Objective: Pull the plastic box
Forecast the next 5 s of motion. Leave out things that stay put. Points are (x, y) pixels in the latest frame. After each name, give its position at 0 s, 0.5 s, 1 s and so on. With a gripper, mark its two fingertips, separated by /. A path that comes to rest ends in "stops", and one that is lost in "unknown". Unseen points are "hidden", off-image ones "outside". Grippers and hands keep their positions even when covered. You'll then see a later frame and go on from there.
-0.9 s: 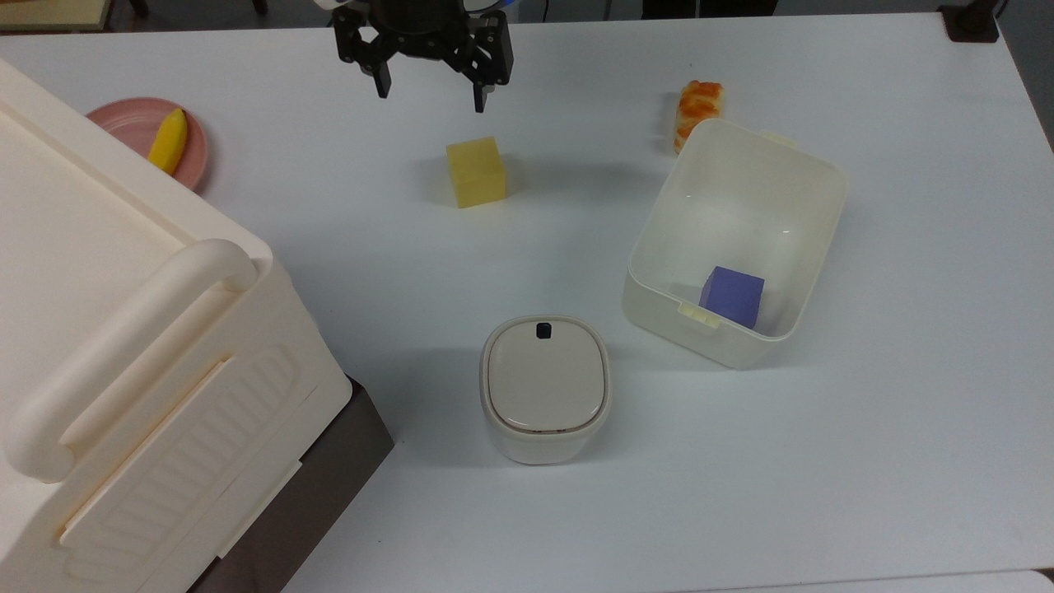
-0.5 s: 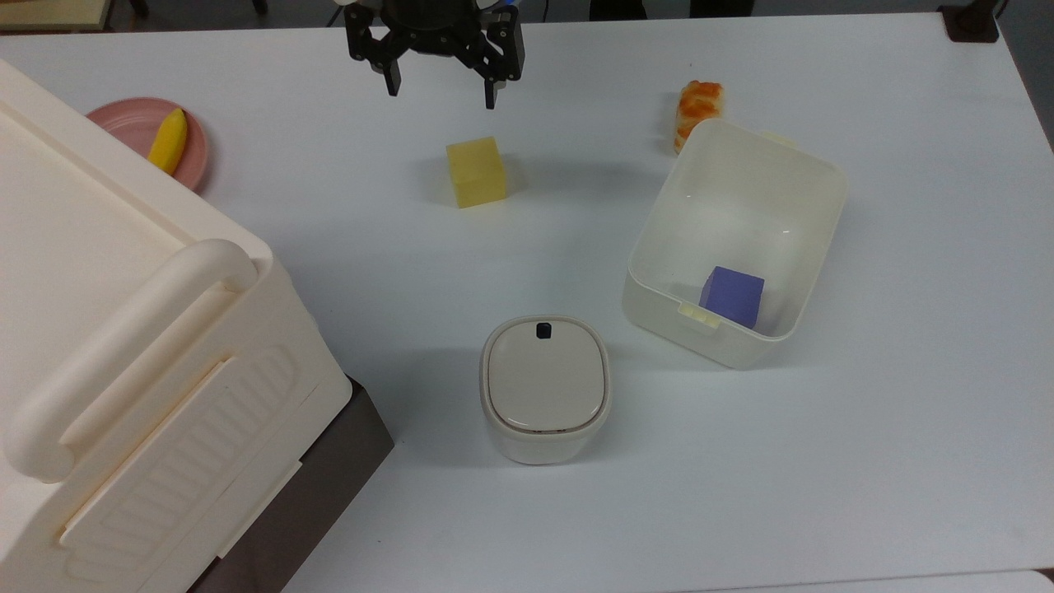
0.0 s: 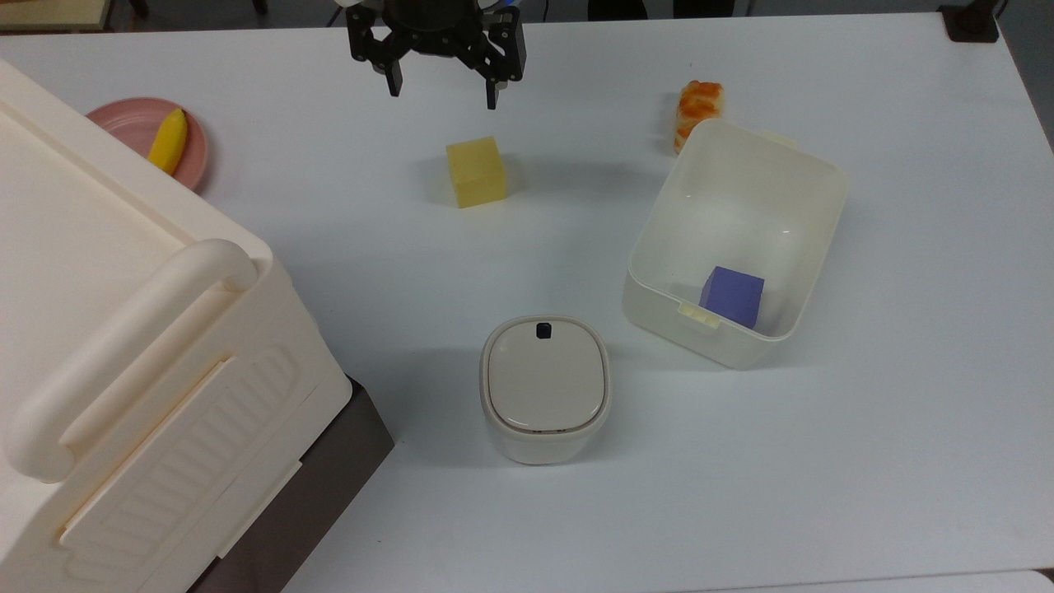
translucent white plastic box: (735, 244) (735, 244) (735, 244) (735, 244) (735, 244) (735, 244) (726, 240) (705, 231) (676, 226) (664, 224) (664, 224)
blue cube: (731, 300) (731, 300) (731, 300) (731, 300) (731, 300) (731, 300) (724, 296) (703, 287) (675, 281) (662, 278) (662, 278)
gripper: (400, 93)/(489, 104) (401, 97)/(491, 106) (493, 106)/(583, 91) (637, 161)/(696, 119) (679, 197)/(711, 145) (675, 221)/(699, 168) (655, 234)/(678, 182) (629, 230)/(654, 178) (595, 214)/(625, 163) (594, 196)/(640, 152) (605, 152)/(688, 140)

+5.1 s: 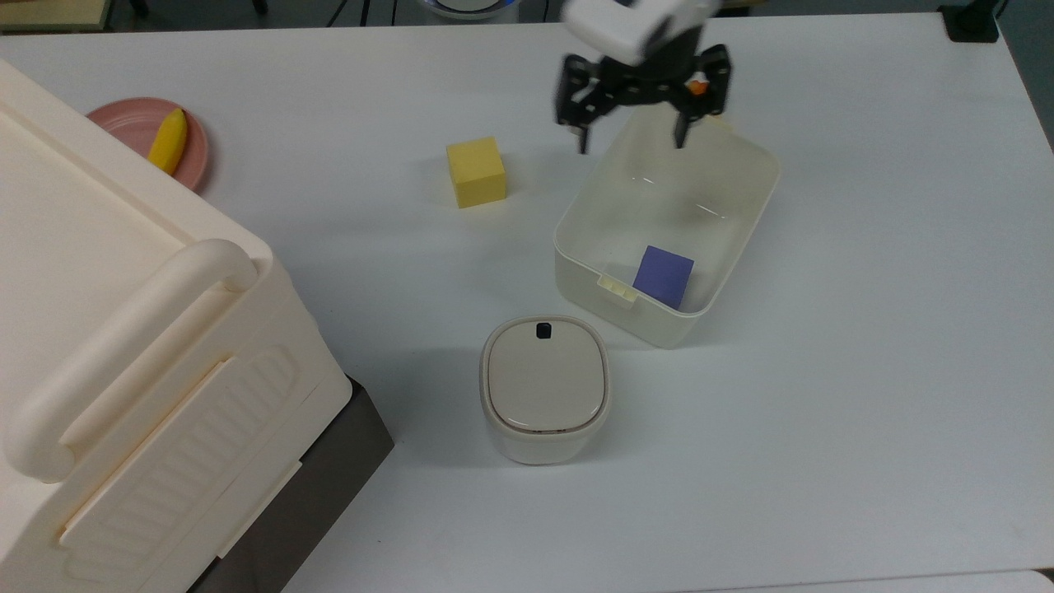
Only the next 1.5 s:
gripper: (585, 146)/(672, 141) (338, 10)/(429, 40) (343, 47)/(431, 72) (399, 58)/(489, 77)

